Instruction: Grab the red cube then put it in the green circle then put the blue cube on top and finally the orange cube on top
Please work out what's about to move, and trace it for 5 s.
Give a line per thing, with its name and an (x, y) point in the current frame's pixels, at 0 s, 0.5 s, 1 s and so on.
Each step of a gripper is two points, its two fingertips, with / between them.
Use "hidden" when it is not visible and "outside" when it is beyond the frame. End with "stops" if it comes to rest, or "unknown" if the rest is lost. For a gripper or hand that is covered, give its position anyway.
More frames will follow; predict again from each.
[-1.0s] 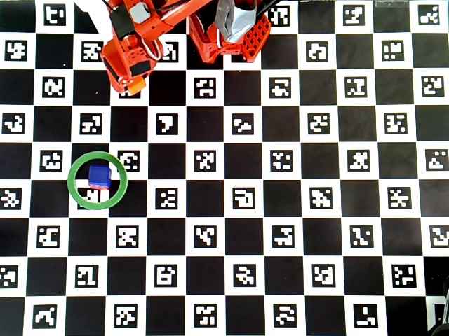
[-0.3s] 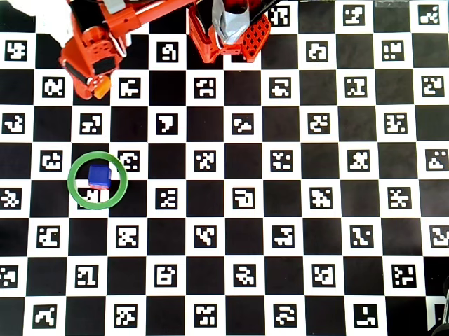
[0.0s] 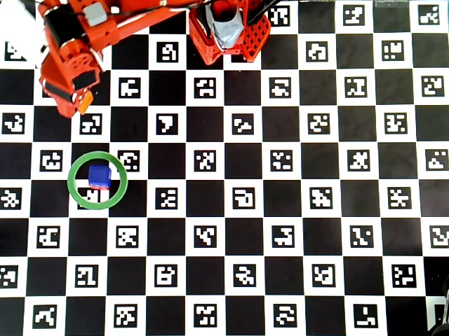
orange cube: (81, 102) (90, 138) hidden hidden hidden hidden hidden hidden hidden hidden (99, 170)
red robot gripper: (72, 114)/(87, 94) (83, 152)/(94, 129) (95, 179)/(101, 155) (99, 187)/(102, 163) (97, 187)/(100, 162) (94, 190)/(98, 162) (90, 203)/(97, 161) (91, 208)/(98, 160) (115, 195)/(118, 156) (151, 174)/(150, 152) (188, 153)/(182, 147)

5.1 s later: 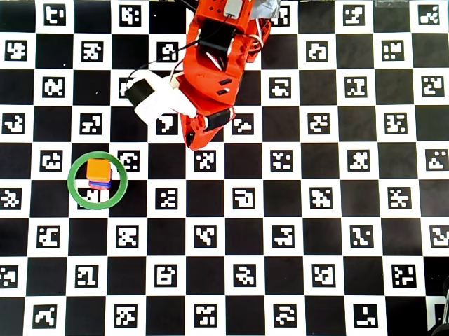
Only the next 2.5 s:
red robot gripper: (195, 149)/(189, 146) (208, 148)/(201, 147) (222, 144)/(215, 143) (223, 139)/(216, 138) (225, 133)/(218, 133) (226, 130)/(219, 130)

